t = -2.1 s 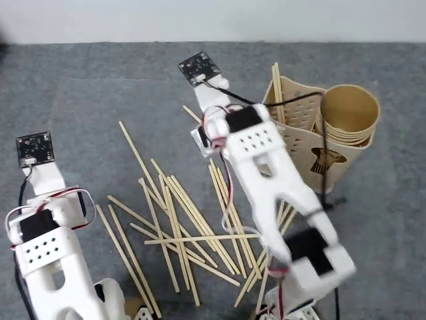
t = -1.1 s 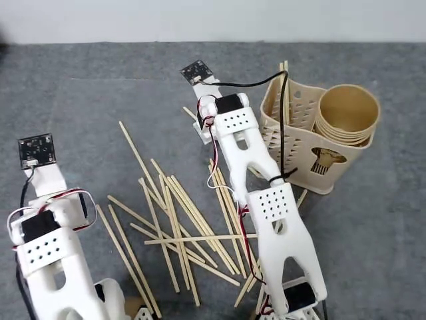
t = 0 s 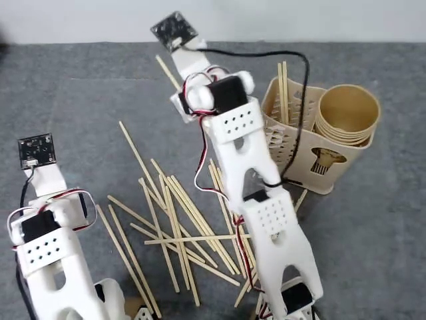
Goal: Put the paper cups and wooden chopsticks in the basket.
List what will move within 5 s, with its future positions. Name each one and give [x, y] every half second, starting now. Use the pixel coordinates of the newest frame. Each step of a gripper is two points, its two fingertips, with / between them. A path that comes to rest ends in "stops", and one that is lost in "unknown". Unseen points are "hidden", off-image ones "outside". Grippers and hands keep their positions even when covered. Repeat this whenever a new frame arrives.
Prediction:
wooden chopstick: [192, 105] [208, 98] [264, 83] [297, 87] [296, 76] [293, 76] [281, 102] [279, 108] stops
right gripper: [189, 107]/[195, 103] [204, 95]/[212, 91] [260, 58]/[269, 57] [292, 64]/[302, 63] [294, 54]/[303, 54] [292, 37]/[301, 37] [290, 53]/[316, 51] [265, 110]/[293, 105] [234, 172]/[256, 163] [225, 189]/[244, 181] [221, 196]/[237, 189]

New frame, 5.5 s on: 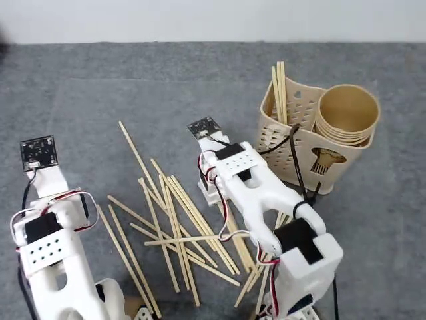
wooden chopstick: [208, 239] [208, 273] [208, 304] stops
wooden chopstick: [225, 219] [219, 219] [214, 217] [216, 217] [213, 207] [233, 147] [253, 87] [290, 67] [299, 77] [290, 93] [281, 99]
wooden chopstick: [227, 213] [221, 213] [217, 213] [218, 213] [214, 204] [233, 143] [252, 81] [291, 63] [301, 76] [292, 92] [284, 98]
wooden chopstick: [234, 222] [226, 217] [224, 217] [224, 217] [218, 207] [237, 148] [256, 88] [293, 67] [302, 78] [294, 94] [287, 100]
right gripper: [217, 203]/[230, 197] [207, 197]/[219, 191] [199, 195]/[209, 189] [199, 196]/[207, 191] [195, 184]/[203, 179] [219, 122]/[230, 118] [244, 60]/[257, 57] [288, 31]/[300, 31] [300, 44]/[316, 43] [273, 99]/[292, 94] [235, 163]/[253, 154]

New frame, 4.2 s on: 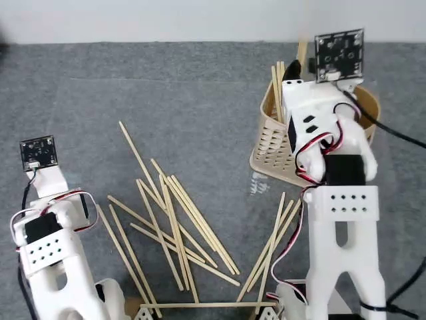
wooden chopstick: [295, 90] [286, 96] [277, 101] [274, 103] [274, 103] [274, 103] [274, 103] [274, 103] [274, 103] hidden [274, 103]
wooden chopstick: [297, 89] [289, 95] [280, 101] [277, 103] [277, 103] [277, 103] [277, 103] [277, 103] [277, 103] hidden [277, 103]
wooden chopstick: [298, 91] [291, 96] [284, 102] [282, 105] [282, 105] [282, 105] [282, 105] [282, 105] [282, 105] hidden [282, 105]
wooden chopstick: [184, 205] [184, 205] [184, 205] [184, 205] [183, 205] [184, 200] [192, 186] [199, 146] [216, 99] [267, 54] [292, 47]
wooden chopstick: [201, 225] [201, 225] [201, 225] [201, 225] [200, 225] [200, 222] [210, 211] [215, 175] [228, 130] [270, 79] [293, 66]
wooden chopstick: [206, 225] [206, 225] [206, 225] [206, 225] [204, 224] [205, 219] [213, 206] [223, 177] [246, 158] [299, 198] [285, 258]
right gripper: [296, 61]/[315, 59] [258, 125]/[277, 118] [219, 189]/[238, 178] [191, 217]/[208, 205] [183, 218]/[197, 208] [185, 211]/[194, 204] [195, 198]/[203, 193] [202, 162]/[211, 157] [215, 112]/[228, 107] [261, 35]/[275, 33] [290, 19]/[303, 18]

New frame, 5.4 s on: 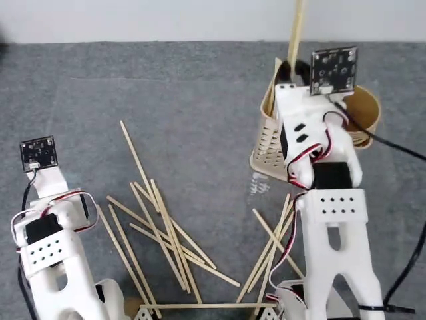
wooden chopstick: [292, 60] [287, 86] [284, 103] stops
wooden chopstick: [292, 77] [290, 93] [290, 105] stops
wooden chopstick: [140, 167] [140, 167] [140, 167] [140, 167] [141, 166] [151, 164] [167, 163] [167, 162] [165, 159] [168, 151] [172, 144]
wooden chopstick: [170, 236] [170, 236] [170, 236] [170, 236] [171, 235] [166, 228] [147, 206] [148, 202] [152, 198] [150, 192] [148, 186]
wooden chopstick: [158, 236] [158, 236] [158, 236] [158, 236] [158, 236] [148, 234] [83, 217] [67, 212] [81, 220] stops
wooden chopstick: [176, 241] [176, 241] [176, 241] [177, 242] [179, 244] [180, 245] [176, 249] [174, 250] stops
left gripper: [73, 201]/[81, 200] [92, 192]/[101, 192] [106, 181]/[119, 184] [113, 176]/[135, 183] [133, 190]/[158, 200] [144, 191]/[164, 200] [153, 187]/[161, 192] [151, 182]/[164, 189] [147, 176]/[169, 187] [149, 172]/[167, 181] [152, 168]/[164, 175]
right gripper: [286, 62]/[298, 61] [270, 118]/[282, 117] [255, 168]/[266, 166] [248, 192]/[257, 191] [250, 191]/[258, 190] [260, 188]/[268, 187] [262, 188]/[270, 187] [264, 187]/[272, 186] stops

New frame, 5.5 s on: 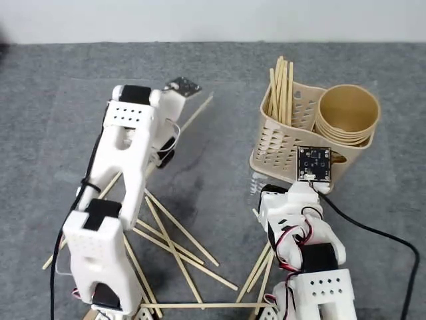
wooden chopstick: [176, 135] [169, 64] [197, 27] [264, 33] [269, 69] [273, 104] [273, 121] stops
wooden chopstick: [145, 179] [153, 100] [196, 50] [268, 53] [280, 89] [293, 126] [298, 142] stops
left gripper: [156, 164]/[162, 168] [150, 92]/[157, 95] [193, 7]/[203, 8] [257, 0]/[266, 0] [265, 16]/[282, 19] [274, 32]/[298, 39] [201, 41]/[232, 45] [83, 87]/[109, 85] [31, 129]/[52, 124] [10, 157]/[28, 151] [10, 157]/[28, 151]
right gripper: [266, 187]/[274, 186] [266, 187]/[274, 186] [258, 197]/[266, 195] [258, 197]/[266, 195] [257, 198]/[265, 197] [257, 200]/[265, 199] [256, 200]/[264, 198] [238, 207]/[249, 203] [204, 229]/[219, 217] [166, 257]/[185, 235] [168, 249]/[181, 234]

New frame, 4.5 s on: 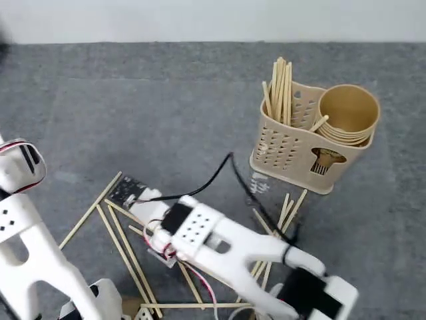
wooden chopstick: [287, 254] [290, 259] [293, 264] [293, 264] [292, 263] [292, 262] [294, 262] [294, 271] [289, 284] [286, 288] [286, 288]
wooden chopstick: [176, 225] [173, 225] [170, 225] [175, 196] [181, 161] [198, 125] [240, 87] [284, 57] [298, 57] [288, 83] [284, 99]
wooden chopstick: [174, 252] [174, 248] [174, 244] [182, 216] [192, 182] [208, 147] [242, 105] [285, 70] [302, 70] [291, 97] [295, 103]
wooden chopstick: [154, 232] [160, 230] [165, 228] [175, 201] [185, 167] [204, 137] [243, 101] [290, 62] [314, 50] hidden hidden
wooden chopstick: [183, 257] [185, 253] [187, 249] [196, 221] [207, 188] [237, 177] [281, 203] [297, 222] [300, 221] stops
right gripper: [166, 257]/[185, 235] [168, 249]/[181, 234] [169, 242]/[178, 233] [177, 214]/[185, 207] [187, 181]/[196, 175] [203, 146]/[214, 141] [235, 95]/[249, 91] [275, 37]/[288, 35] [294, 31]/[308, 30] [283, 75]/[303, 73] [288, 89]/[307, 89]

